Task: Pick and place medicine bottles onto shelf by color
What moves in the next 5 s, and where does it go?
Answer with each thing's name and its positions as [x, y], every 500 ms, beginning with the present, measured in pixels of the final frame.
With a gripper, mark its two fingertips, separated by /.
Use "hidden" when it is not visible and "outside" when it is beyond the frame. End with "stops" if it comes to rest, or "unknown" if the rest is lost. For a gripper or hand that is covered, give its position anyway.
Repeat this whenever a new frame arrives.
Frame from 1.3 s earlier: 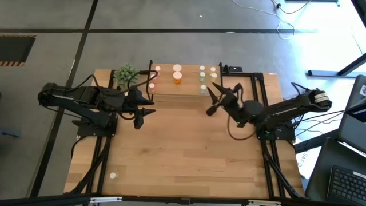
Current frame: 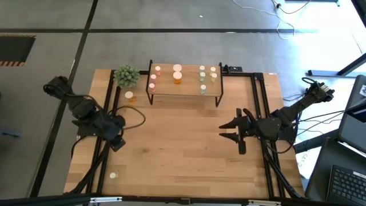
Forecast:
robot's left gripper: [118, 141]/[121, 145] [114, 157]/[119, 160] [113, 168]/[117, 172] [112, 171]/[115, 176] [112, 171]/[115, 176] [112, 171]/[115, 176] [113, 171]/[116, 176] [115, 171]/[118, 177] [111, 169]/[116, 179] stops
robot's right gripper: [219, 134]/[219, 128] [223, 125]/[223, 118] [220, 121]/[220, 115] [216, 124]/[216, 117] [217, 136]/[215, 130] stops

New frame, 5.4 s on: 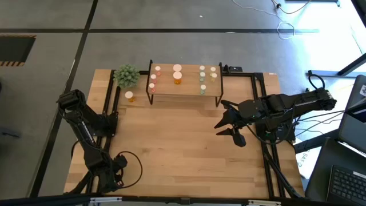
small yellow bottle with white cap: hidden hidden hidden hidden hidden hidden [153, 128] [159, 122] [161, 120] stops
robot's left gripper: [113, 172]/[117, 180] [113, 172]/[116, 180] [113, 173]/[115, 178] [114, 175]/[116, 179] [118, 170]/[120, 174] [130, 153]/[131, 157] [148, 132]/[149, 137] [157, 119]/[159, 123] stops
robot's right gripper: [216, 134]/[215, 128] [216, 134]/[215, 128] [216, 134]/[215, 128] [216, 134]/[215, 128] [216, 134]/[215, 128] [216, 134]/[215, 128] [212, 130]/[211, 124] [196, 116]/[197, 110] [190, 117]/[190, 111] [190, 116]/[190, 112] [183, 117]/[183, 109]

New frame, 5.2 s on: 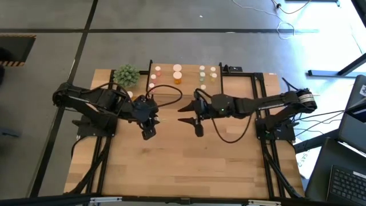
robot's left gripper: [159, 118]/[160, 122] [160, 117]/[161, 121] [161, 116]/[162, 121] [162, 115]/[163, 119] [163, 115]/[165, 119] [163, 115]/[165, 119] [165, 113]/[166, 118] [165, 113]/[166, 118] [165, 113]/[166, 118] [164, 112]/[166, 119] [159, 110]/[161, 118]
robot's right gripper: [179, 119]/[179, 111] [172, 124]/[171, 116] [169, 121]/[169, 113] [169, 121]/[169, 113] [169, 120]/[169, 112] stops

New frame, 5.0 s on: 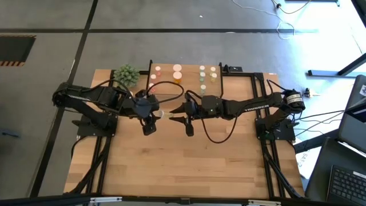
small yellow bottle with white cap: [166, 115] [180, 100] [196, 90] [191, 104] [183, 110] stops
robot's left gripper: [159, 110]/[161, 118] [152, 106]/[154, 113] [152, 104]/[154, 112] [160, 100]/[161, 109] [172, 101]/[173, 109] [177, 105]/[177, 113] [177, 105]/[177, 114] [180, 106]/[180, 115] stops
robot's right gripper: [169, 118]/[169, 113] [181, 104]/[182, 99] [199, 92]/[201, 87] [194, 107]/[194, 102] [185, 114]/[185, 108] stops

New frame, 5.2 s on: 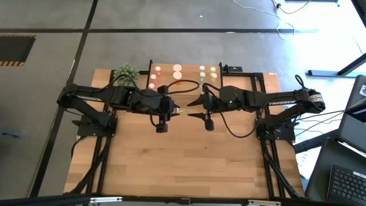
small yellow bottle with white cap: [182, 110] [185, 102] [188, 89] [186, 97] [178, 110] [175, 112] hidden hidden hidden hidden hidden
robot's left gripper: [180, 108]/[180, 113] [181, 103]/[181, 108] [186, 87]/[186, 92] [186, 95]/[186, 100] [175, 107]/[175, 111] [174, 111]/[173, 115] [174, 115]/[172, 119] stops
robot's right gripper: [187, 114]/[186, 106] [201, 112]/[200, 103] [214, 108]/[214, 99] [222, 108]/[223, 100] [213, 114]/[214, 106] [194, 119]/[194, 111] [179, 122]/[179, 114] [173, 123]/[173, 116] stops

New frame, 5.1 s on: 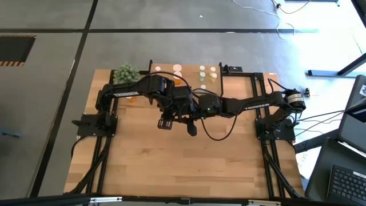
small yellow bottle with white cap: hidden hidden [177, 113] [199, 97] [221, 81] [226, 84] [222, 83] [226, 83] [230, 83] [227, 88] [219, 92]
robot's left gripper: [174, 113]/[173, 119] [175, 109]/[175, 115] [172, 102]/[171, 109] [166, 92]/[167, 100] [165, 91]/[165, 98] [165, 90]/[165, 97] [165, 90]/[165, 97] [165, 90]/[165, 97] [167, 89]/[167, 97] [167, 89]/[168, 96] [173, 86]/[174, 93]
robot's right gripper: [173, 121]/[173, 116] [173, 121]/[173, 116] [176, 118]/[175, 113] [191, 98]/[193, 94] [217, 85]/[220, 81] [225, 87]/[229, 84] [221, 86]/[224, 83] [227, 85]/[231, 82] [238, 83]/[242, 81] [221, 91]/[224, 88] [216, 95]/[218, 92]

